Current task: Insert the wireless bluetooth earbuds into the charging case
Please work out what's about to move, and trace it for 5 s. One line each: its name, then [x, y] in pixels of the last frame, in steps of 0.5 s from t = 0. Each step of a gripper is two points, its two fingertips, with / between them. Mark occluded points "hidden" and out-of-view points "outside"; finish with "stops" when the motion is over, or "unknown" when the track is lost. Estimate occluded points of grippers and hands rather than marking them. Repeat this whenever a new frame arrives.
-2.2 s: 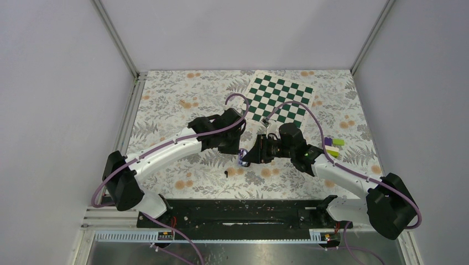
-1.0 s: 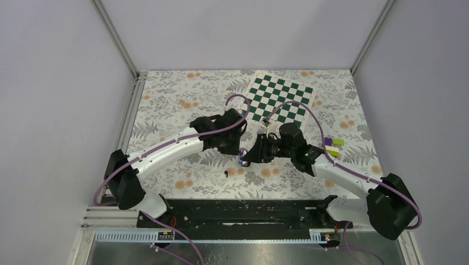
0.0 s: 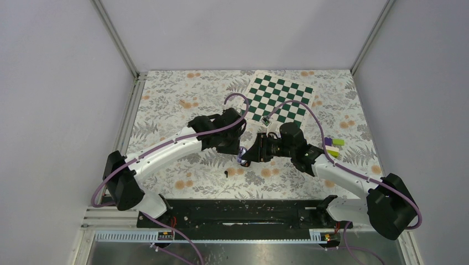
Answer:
robot's left gripper: [232, 152]/[238, 152] [232, 151]/[238, 151] [232, 149]/[238, 150] [223, 145]/[233, 145] [223, 159]/[232, 160] [226, 153]/[233, 153] [229, 150]/[236, 149] stops

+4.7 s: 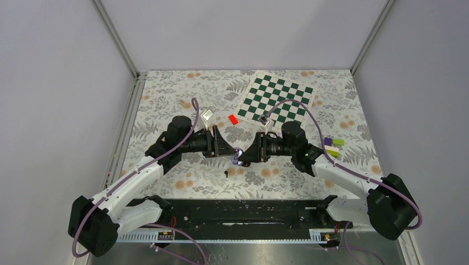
purple charging case: [237, 157] [237, 157] [237, 157] [237, 157] [237, 157] [237, 157] [237, 157] [237, 157] [240, 161] [247, 175] [272, 166]
robot's left gripper: [231, 153]/[237, 152] [232, 153]/[237, 152] [232, 153]/[237, 152] [234, 152]/[238, 151] [229, 145]/[235, 144] [230, 148]/[236, 146] [233, 149]/[239, 147] [234, 151]/[240, 149] [224, 141]/[234, 140] [222, 143]/[234, 142] [217, 144]/[232, 141]
robot's right gripper: [239, 159]/[241, 158] [239, 159]/[241, 158] [239, 159]/[241, 158] [238, 159]/[241, 158] [238, 159]/[241, 158] [238, 159]/[241, 158] [238, 159]/[241, 158] [238, 159]/[241, 158] [241, 162]/[243, 162] [249, 178]/[251, 177] [261, 170]/[264, 170]

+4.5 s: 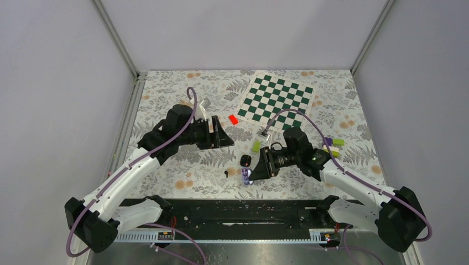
purple charging case: [247, 176] [274, 166] [300, 155] [327, 145] [328, 146] [329, 147] [329, 148] [328, 149] [316, 155] [301, 155] [291, 156]
robot's left gripper: [222, 143]/[233, 142] [218, 143]/[233, 141] [259, 136]/[276, 138] [287, 139]/[300, 137] [293, 141]/[302, 135] [292, 144]/[298, 139] [295, 143]/[299, 139] [294, 144]/[296, 142] [280, 141]/[282, 140] [247, 151]/[250, 151] [224, 154]/[238, 153]
robot's right gripper: [249, 178]/[251, 177] [264, 168]/[267, 167] [301, 154]/[305, 156] [323, 146]/[328, 150] [324, 150]/[329, 153] [324, 151]/[329, 154] [324, 151]/[329, 154] [324, 152]/[329, 155] [310, 156]/[315, 159] [292, 157]/[295, 159] [289, 157]/[293, 159]

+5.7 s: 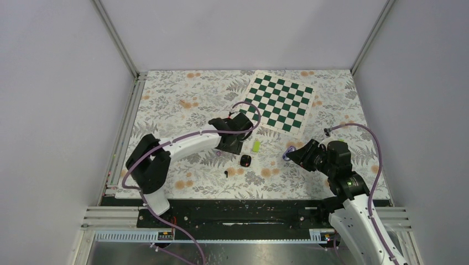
purple earbud: [218, 153] hidden [228, 156] [230, 156] [234, 157] stops
robot's left gripper: [222, 148]/[234, 151] [215, 151]/[226, 152] [225, 155]/[235, 155] [231, 157]/[241, 155] [229, 154]/[237, 152] [230, 154]/[238, 154] [229, 154]/[237, 155] [227, 153]/[235, 154] [222, 151]/[230, 152] [232, 151]/[241, 153] [232, 154]/[241, 155]

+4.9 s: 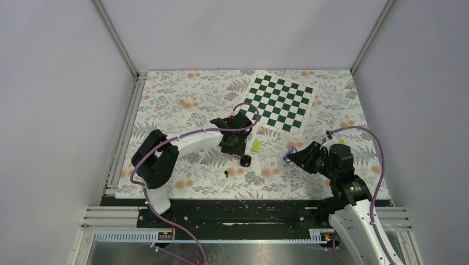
robot's left gripper: [232, 153]/[241, 155] [231, 155]/[239, 156] [225, 153]/[233, 154] [226, 151]/[233, 153] [231, 161]/[235, 163] [232, 155]/[237, 158] [229, 154]/[235, 157] [228, 153]/[235, 155] [226, 154]/[236, 156] [223, 153]/[230, 153] [224, 150]/[231, 148]

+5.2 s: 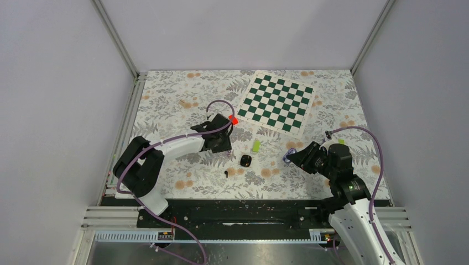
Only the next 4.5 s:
purple charging case: [289, 155] [289, 155] [289, 155] [289, 155] [289, 155] [288, 155] [288, 155] [285, 155] [269, 156] [256, 156]
robot's left gripper: [223, 149]/[229, 148] [223, 150]/[228, 149] [223, 152]/[229, 151] [223, 152]/[229, 151] [219, 149]/[229, 148] [218, 160]/[227, 160] [220, 160]/[226, 160] [222, 156]/[227, 156] [227, 152]/[232, 153] [235, 159]/[239, 160]
robot's right gripper: [288, 157]/[292, 159] [288, 157]/[291, 159] [288, 157]/[291, 159] [288, 157]/[291, 159] [287, 157]/[291, 159] [287, 157]/[290, 159] [287, 156]/[290, 159] [286, 156]/[289, 158] [271, 160]/[274, 162] [254, 155]/[257, 157]

